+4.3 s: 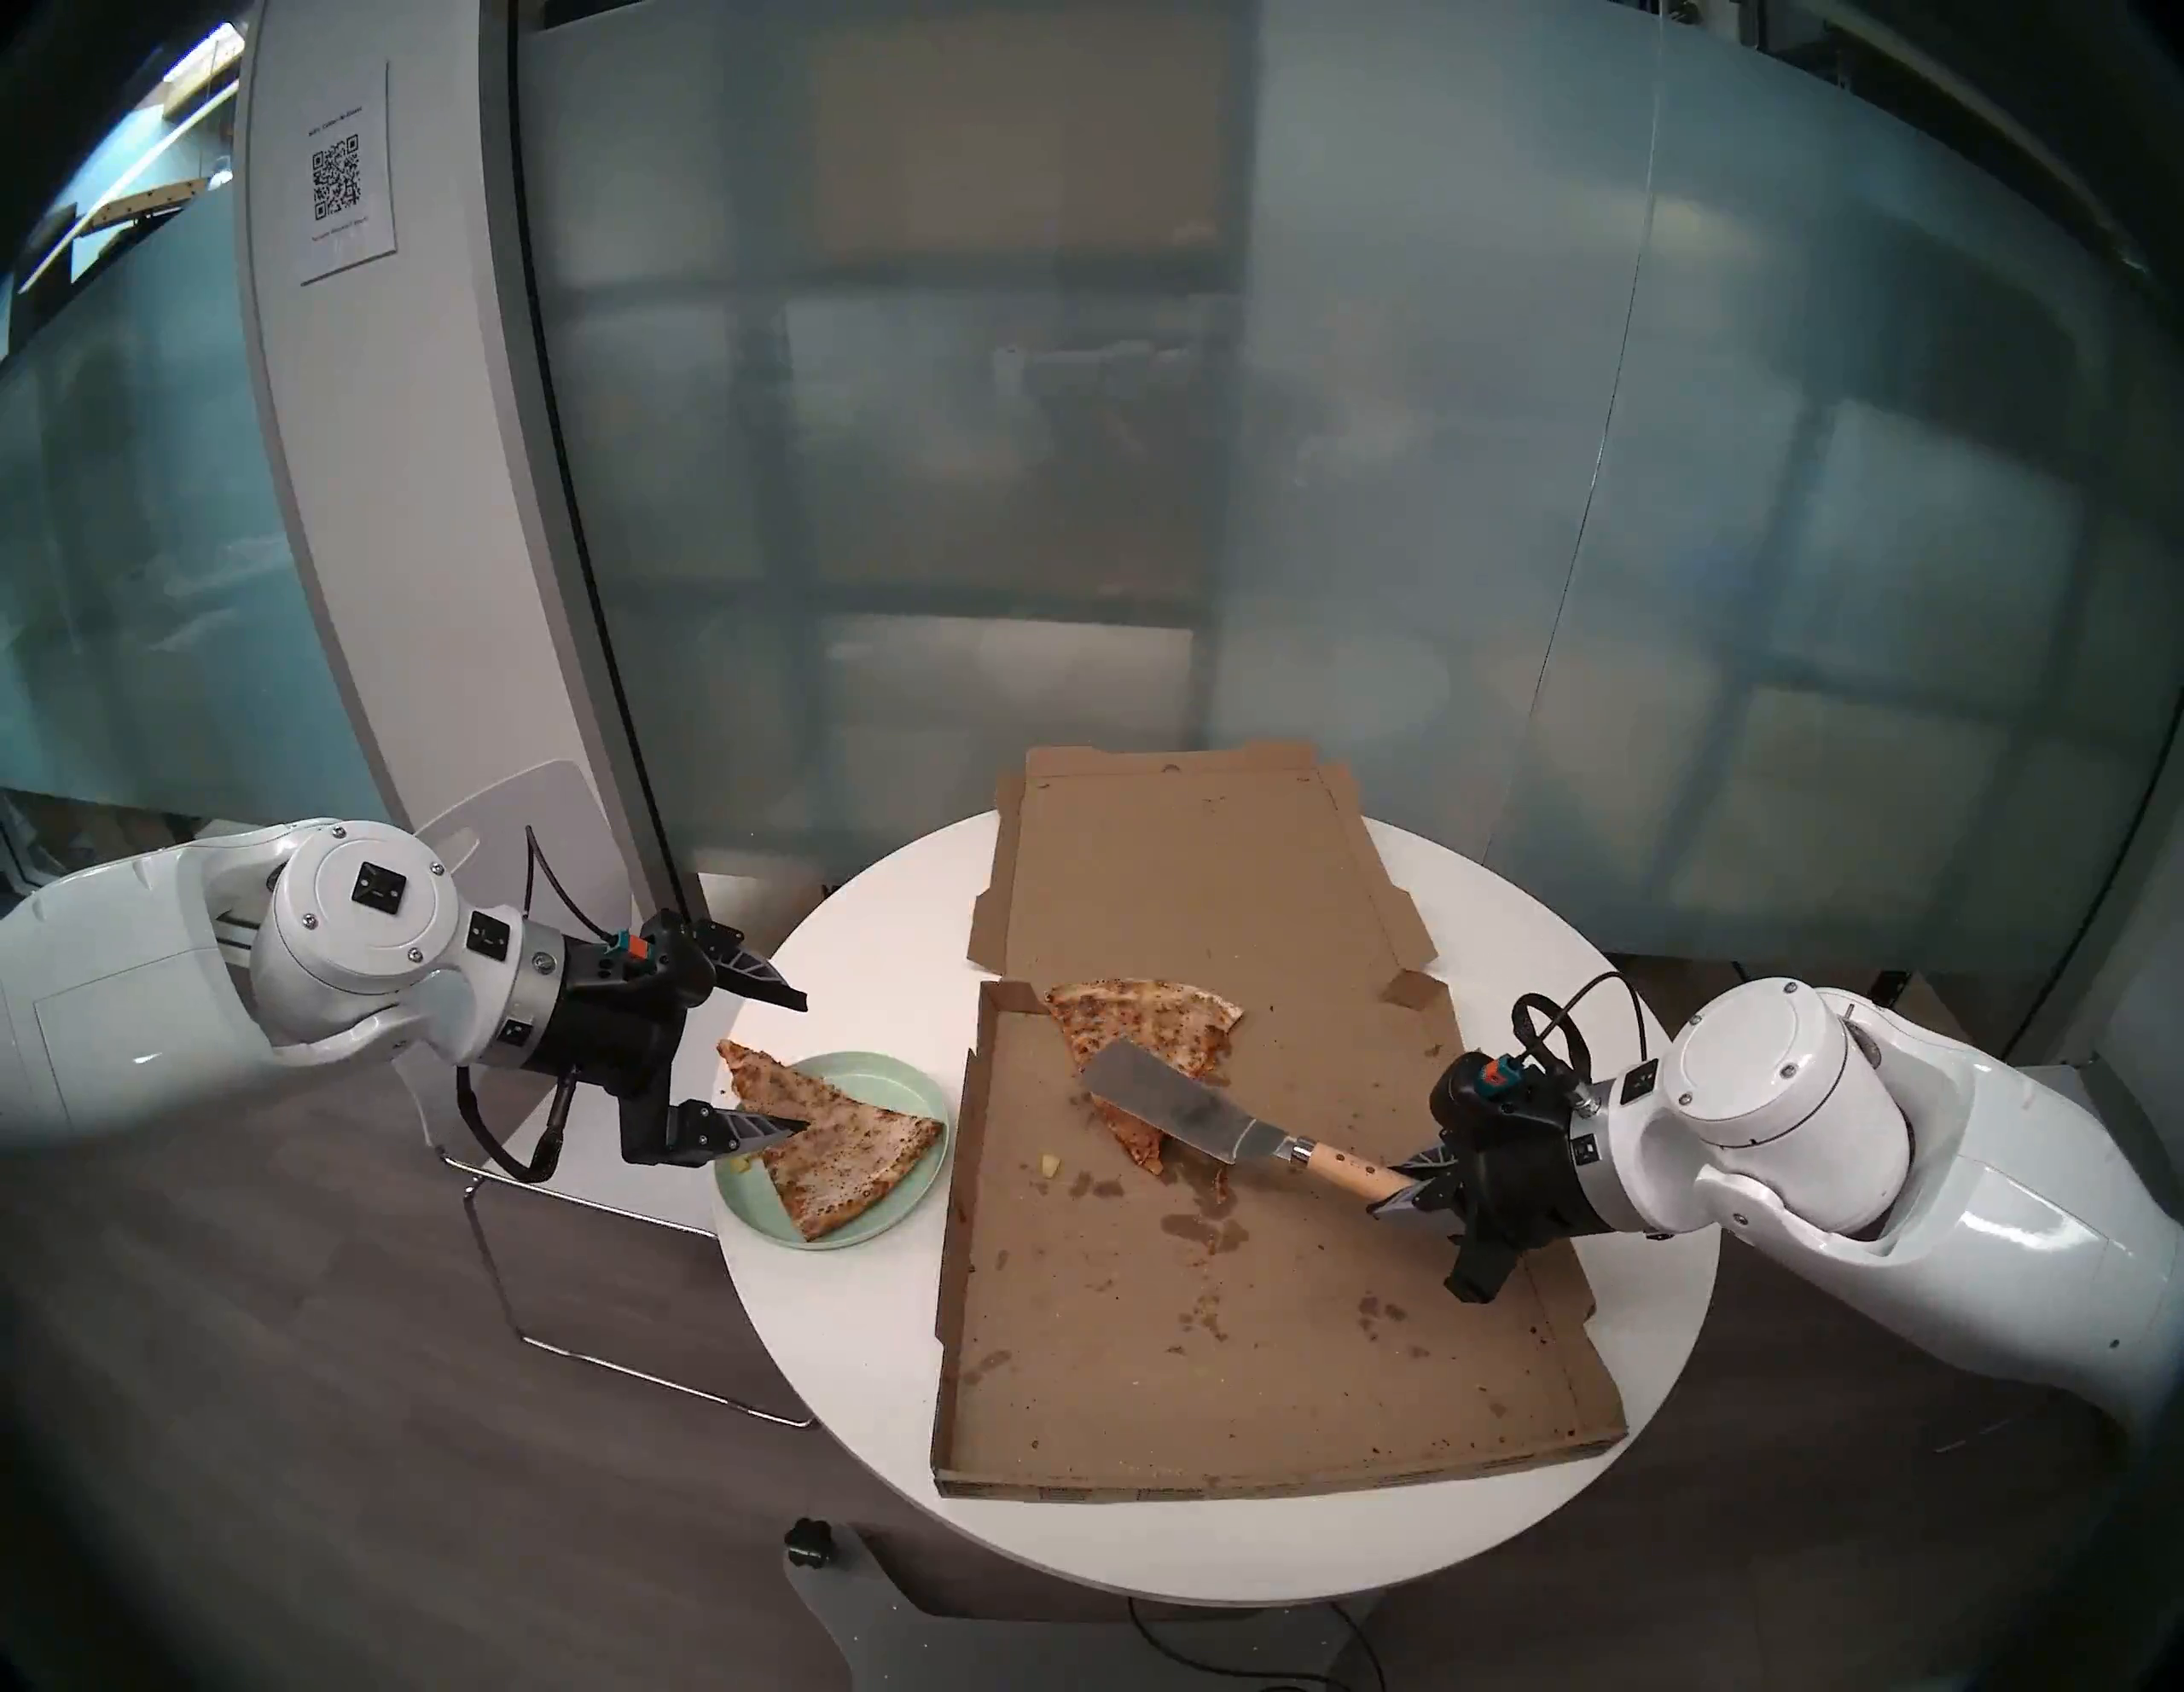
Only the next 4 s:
metal spatula with wooden handle: (1276, 1143) (1330, 1181) (1383, 1218) (1426, 1249) stops
robot's left gripper: (802, 1003)/(807, 1116) (848, 989)/(858, 1102) (871, 988)/(883, 1102) (879, 988)/(891, 1102) (879, 991)/(891, 1104) (875, 961)/(890, 1073) (874, 913)/(892, 1028) (873, 890)/(891, 1006) (875, 894)/(892, 1009)
robot's right gripper: (1390, 1189)/(1383, 1204) (1484, 1245)/(1477, 1259) (1523, 1299)/(1517, 1313) (1520, 1303)/(1512, 1316) (1520, 1267)/(1496, 1308) (1529, 1166)/(1482, 1235) (1582, 1036)/(1517, 1099) (1640, 1012)/(1570, 1074) (1684, 1039)/(1618, 1109)

